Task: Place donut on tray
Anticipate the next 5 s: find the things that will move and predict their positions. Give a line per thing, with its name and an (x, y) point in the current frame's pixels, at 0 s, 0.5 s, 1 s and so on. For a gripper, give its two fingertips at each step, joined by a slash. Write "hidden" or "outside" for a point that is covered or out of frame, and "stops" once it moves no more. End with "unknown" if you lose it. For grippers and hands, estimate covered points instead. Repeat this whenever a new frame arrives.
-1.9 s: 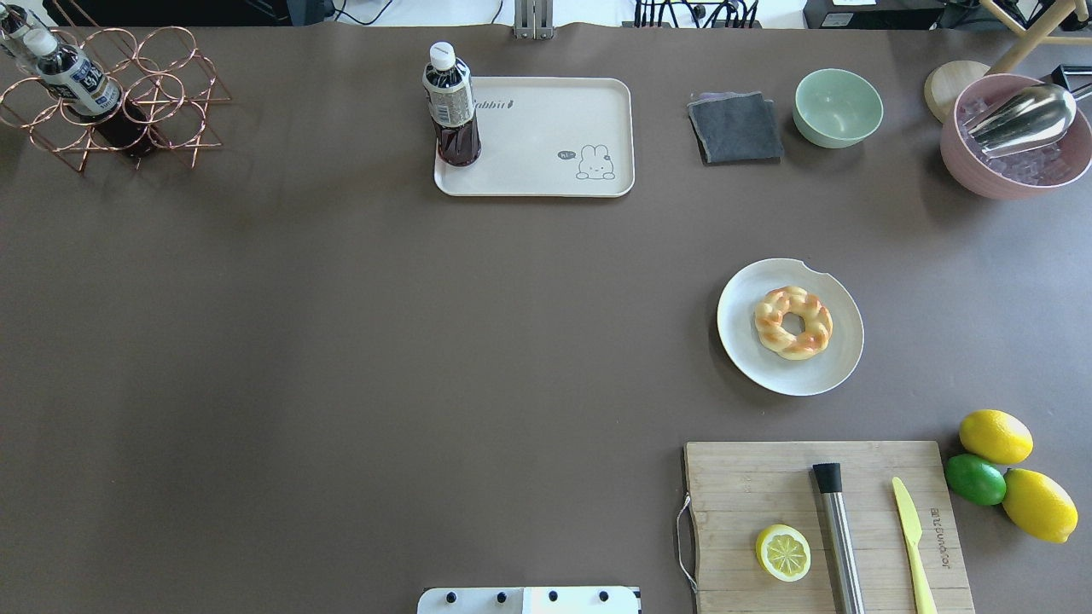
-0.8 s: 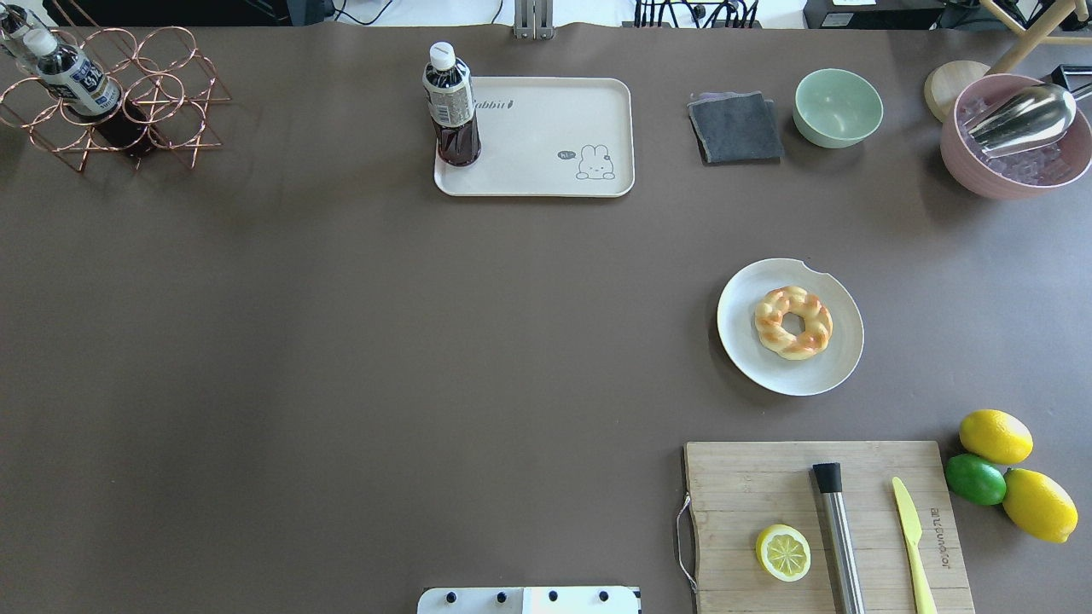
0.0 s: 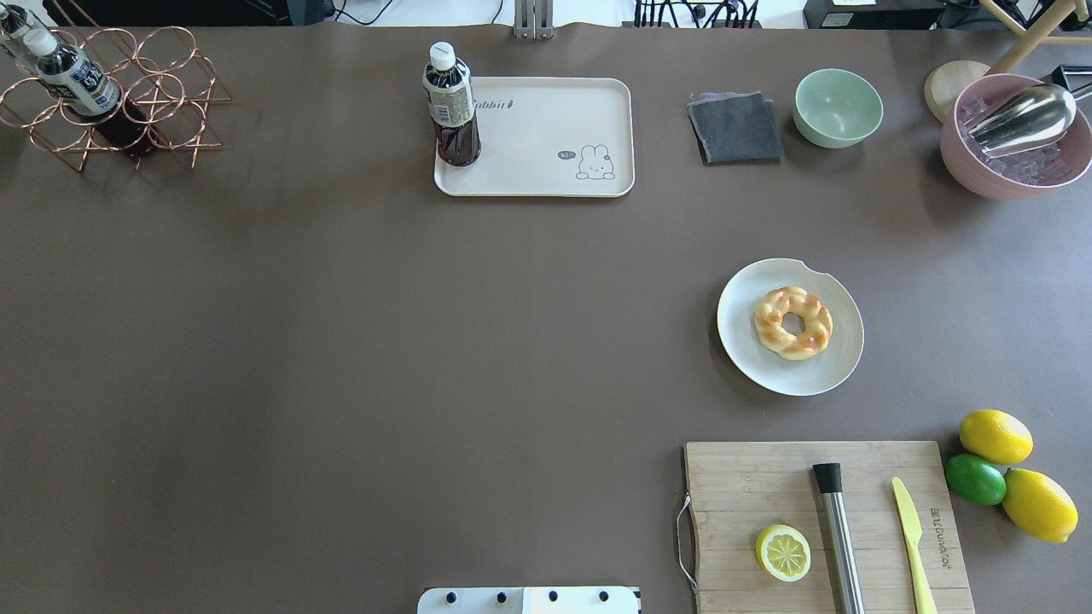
black robot gripper: outside outside outside outside outside outside outside outside outside (930, 238)/(995, 256) (868, 274)/(929, 292)

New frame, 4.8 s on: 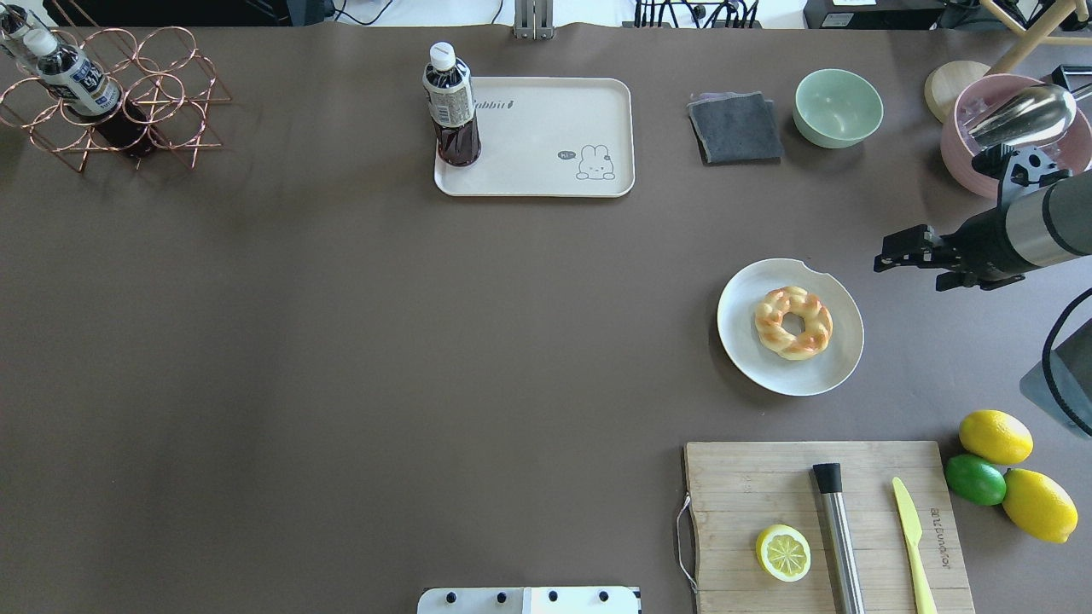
white round plate: (790, 327) (790, 327) (790, 327) (791, 327) (794, 326) (800, 307) (812, 263) (796, 204) (688, 130) (618, 105) (583, 115)
golden twisted donut: (793, 322) (793, 322) (793, 322) (794, 322) (797, 322) (803, 305) (815, 262) (800, 204) (694, 132) (628, 109) (593, 118)
black robot gripper: (875, 268)/(937, 287) (852, 287)/(913, 304) (841, 303)/(901, 319) (842, 316)/(888, 328) (852, 326)/(865, 330) (862, 311)/(872, 315) (880, 273)/(888, 279) (863, 223)/(871, 228) (746, 160)/(755, 166) (667, 136)/(676, 141) (628, 145)/(637, 150)

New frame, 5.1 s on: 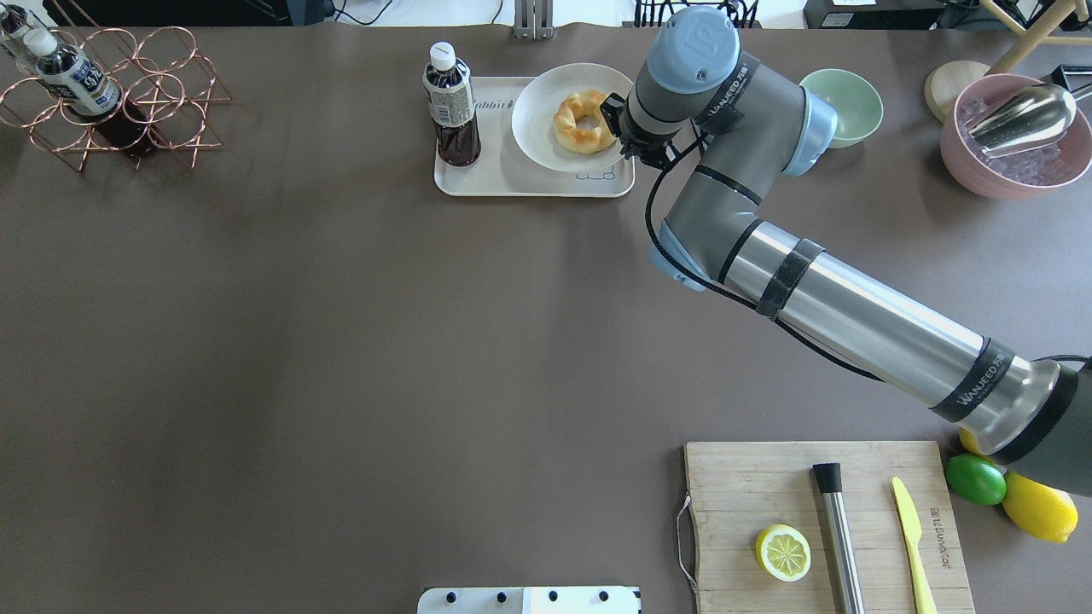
black robot gripper: (621, 148)/(630, 153) (613, 150)/(622, 156) (606, 148)/(618, 157) (606, 119)/(631, 146) (606, 90)/(644, 134) (661, 78)/(712, 133) (757, 100)/(819, 151) outside outside outside outside

